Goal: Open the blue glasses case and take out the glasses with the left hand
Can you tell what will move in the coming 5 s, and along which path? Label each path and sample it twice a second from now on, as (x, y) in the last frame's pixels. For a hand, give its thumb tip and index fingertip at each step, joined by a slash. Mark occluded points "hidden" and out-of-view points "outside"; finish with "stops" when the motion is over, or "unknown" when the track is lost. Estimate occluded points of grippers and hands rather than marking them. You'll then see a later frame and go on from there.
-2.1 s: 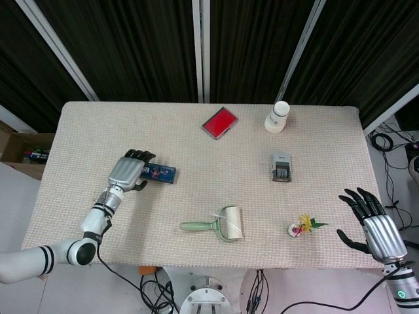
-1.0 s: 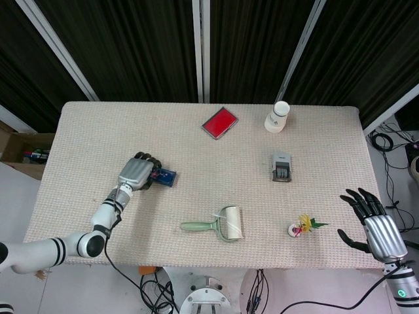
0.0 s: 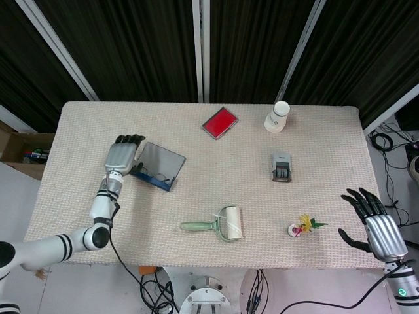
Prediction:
blue glasses case: (157, 166) (157, 166) (157, 166) (156, 167) (150, 170) (133, 170) (132, 171) (137, 176) (144, 188) stops
thin-framed glasses: (151, 175) (151, 175) (151, 175) (150, 175) (140, 175) (119, 169) (119, 168) (126, 169) (147, 174) stops
left robot hand: (142, 164)/(145, 137) (150, 178)/(155, 152) (172, 181)/(177, 163) (166, 183)/(168, 174) (148, 185)/(148, 176) (118, 172)/(116, 161) (117, 160)/(112, 146) (131, 159)/(126, 148) (162, 172)/(162, 161) (147, 175)/(152, 158) (148, 174)/(152, 163)

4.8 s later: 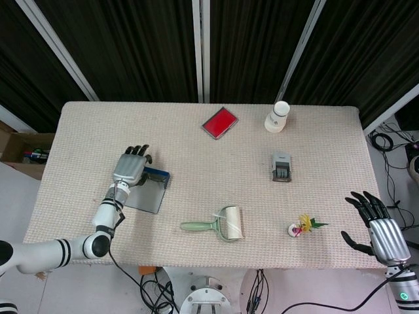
blue glasses case: (144, 188) (144, 188) (144, 187) (147, 182) (150, 173) (153, 169) stops
thin-framed glasses: (147, 174) (147, 174) (147, 174) (148, 170) (149, 174) (149, 179) (149, 180) (149, 180) (149, 181) (149, 182) (150, 198)
left robot hand: (147, 173)/(151, 162) (151, 174)/(153, 164) (150, 172)/(152, 163) (150, 167)/(152, 159) (151, 161)/(154, 152) (156, 156)/(159, 139) (148, 172)/(152, 158) (146, 178)/(149, 168) (147, 180)/(149, 173) (148, 178)/(150, 172) (148, 194)/(150, 188)

